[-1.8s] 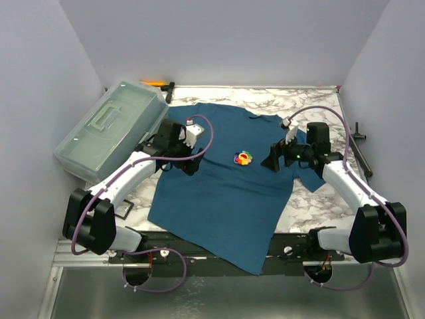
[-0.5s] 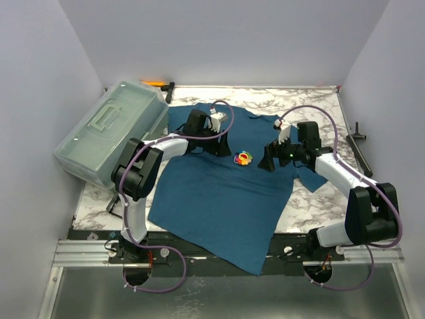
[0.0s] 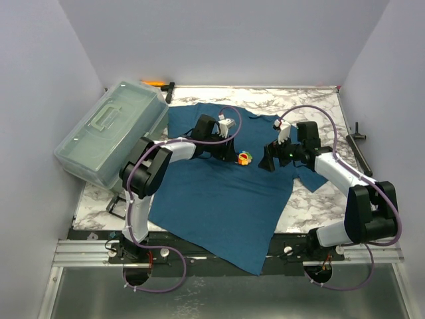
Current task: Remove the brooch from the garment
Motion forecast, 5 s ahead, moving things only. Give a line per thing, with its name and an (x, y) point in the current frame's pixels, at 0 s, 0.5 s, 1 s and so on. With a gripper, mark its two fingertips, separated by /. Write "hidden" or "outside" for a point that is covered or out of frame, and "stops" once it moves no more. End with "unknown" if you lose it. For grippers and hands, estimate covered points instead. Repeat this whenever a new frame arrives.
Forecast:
robot's left gripper: (233, 157)/(238, 160) (239, 161)/(239, 161) (241, 158)/(241, 158) (242, 156)/(242, 156) (242, 155)/(242, 155) (233, 149)/(239, 151) (216, 155)/(221, 156) (218, 154)/(223, 156) (220, 155)/(224, 157) (224, 162)/(226, 162) (231, 164)/(231, 165)
robot's right gripper: (259, 165)/(273, 155) (259, 165)/(274, 155) (256, 165)/(268, 152) (246, 163)/(255, 150) (245, 158)/(249, 152) (245, 156)/(246, 156) (238, 161)/(239, 161) stops

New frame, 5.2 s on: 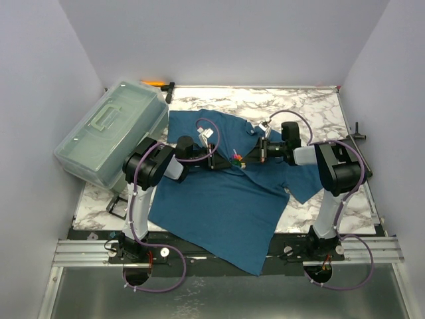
robot's left gripper: (231, 164)/(232, 164) (224, 159)/(226, 160) (219, 153)/(223, 154) (228, 158)/(230, 159) (232, 162)/(234, 163) (234, 164)/(235, 165) (235, 167)/(236, 168) (234, 168)/(235, 169) (232, 163)/(235, 167) (223, 153)/(228, 157) (231, 155)/(234, 158)
robot's right gripper: (241, 161)/(241, 161) (243, 155)/(243, 155) (243, 155)/(243, 155) (243, 154)/(243, 154) (243, 154)/(243, 154) (243, 156)/(243, 156) (244, 151)/(244, 151) (247, 156)/(247, 156) (247, 158)/(247, 158) stops

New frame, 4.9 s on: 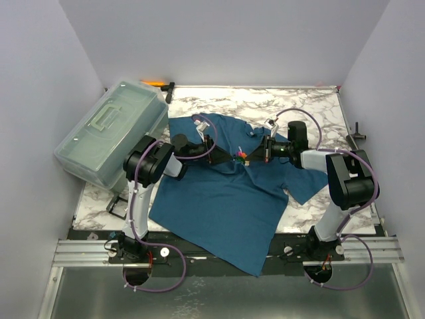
multicoloured flower brooch: (242, 158) (242, 159) (243, 161) (244, 162) (244, 164) (244, 167) (243, 169) (243, 169) (243, 168) (242, 162) (243, 154)
robot's left gripper: (230, 154)/(233, 157) (232, 155)/(235, 159) (236, 159)/(237, 161) (237, 160)/(237, 160) (235, 163)/(235, 163) (237, 164)/(237, 164) (237, 167)/(237, 167) (237, 167)/(237, 167) (225, 153)/(230, 157) (222, 147)/(226, 151) (225, 151)/(227, 154)
robot's right gripper: (245, 158)/(245, 158) (245, 161)/(245, 161) (245, 162)/(245, 162) (248, 159)/(251, 155) (250, 160)/(254, 150) (245, 171)/(248, 161) (240, 175)/(243, 165) (238, 173)/(240, 169) (239, 173)/(239, 172) (237, 163)/(238, 162) (240, 152)/(240, 151)

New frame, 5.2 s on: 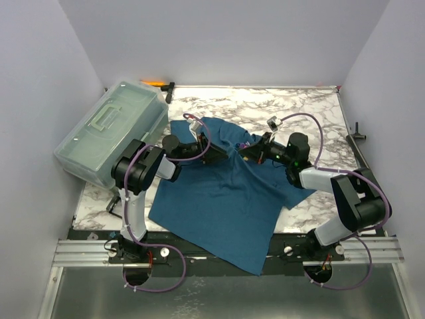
multicoloured flower brooch: (243, 151) (242, 152) (242, 154) (241, 155) (240, 160) (244, 160) (252, 159) (256, 161) (257, 162) (256, 158) (246, 144)
blue T-shirt: (226, 184) (227, 186) (227, 187) (228, 188) (228, 191) stops
robot's left gripper: (226, 151)/(228, 155) (235, 161)/(236, 161) (239, 167)/(239, 168) (218, 149)/(222, 157) (203, 139)/(215, 152) (197, 129)/(206, 140) (222, 145)/(229, 160) (240, 152)/(248, 165) (245, 160)/(251, 168) (248, 166)/(248, 166) (240, 152)/(240, 152)
robot's right gripper: (239, 150)/(240, 149) (238, 151)/(239, 151) (238, 154)/(238, 154) (237, 155)/(237, 155) (236, 161)/(236, 160) (235, 152)/(236, 152) (249, 160)/(249, 159) (251, 166)/(252, 165) (252, 165)/(252, 165) (248, 162)/(253, 158) (252, 156)/(261, 151)

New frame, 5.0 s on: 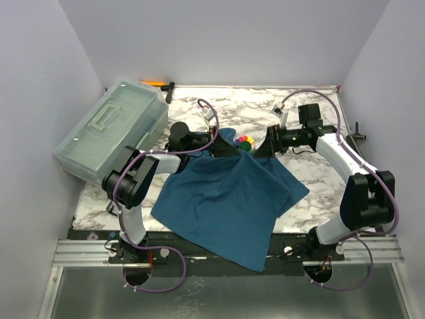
multicoloured flower brooch: (245, 144) (245, 141) (246, 142) (244, 145) (246, 152) (251, 153) (253, 151) (254, 157) (254, 159) (252, 163) (249, 167)
robot's left gripper: (240, 152)/(240, 152) (241, 151)/(241, 151) (241, 153)/(241, 153) (241, 153)/(241, 154) (220, 142)/(229, 156) (198, 144)/(208, 163) (223, 143)/(234, 158) (239, 150)/(252, 166) (244, 167)/(246, 169) (246, 172)/(246, 172) (240, 169)/(247, 176)
robot's right gripper: (253, 156)/(261, 152) (250, 149)/(253, 144) (248, 149)/(249, 146) (246, 152)/(246, 151) (250, 157)/(251, 157) (256, 160)/(257, 159) (255, 154)/(256, 154) (255, 159)/(256, 159) (255, 160)/(256, 160) (252, 165)/(253, 165) (249, 168)/(249, 168)

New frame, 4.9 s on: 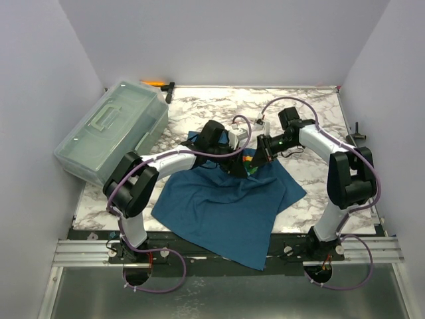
multicoloured flower brooch: (250, 165) (245, 173) (246, 175) (247, 173) (248, 163) (247, 154) stops
robot's left gripper: (243, 172)/(247, 175) (231, 163)/(239, 176) (238, 169)/(242, 181) (242, 175)/(242, 176) (244, 166)/(244, 166) (245, 159)/(245, 160) (245, 156)/(245, 156) (242, 153)/(244, 155) (231, 155)/(236, 159) (236, 168)/(241, 174) (243, 168)/(243, 168)
robot's right gripper: (249, 167)/(250, 167) (247, 174)/(248, 174) (245, 177)/(246, 177) (246, 175)/(246, 175) (251, 162)/(256, 159) (249, 158)/(252, 154) (248, 154)/(250, 151) stops

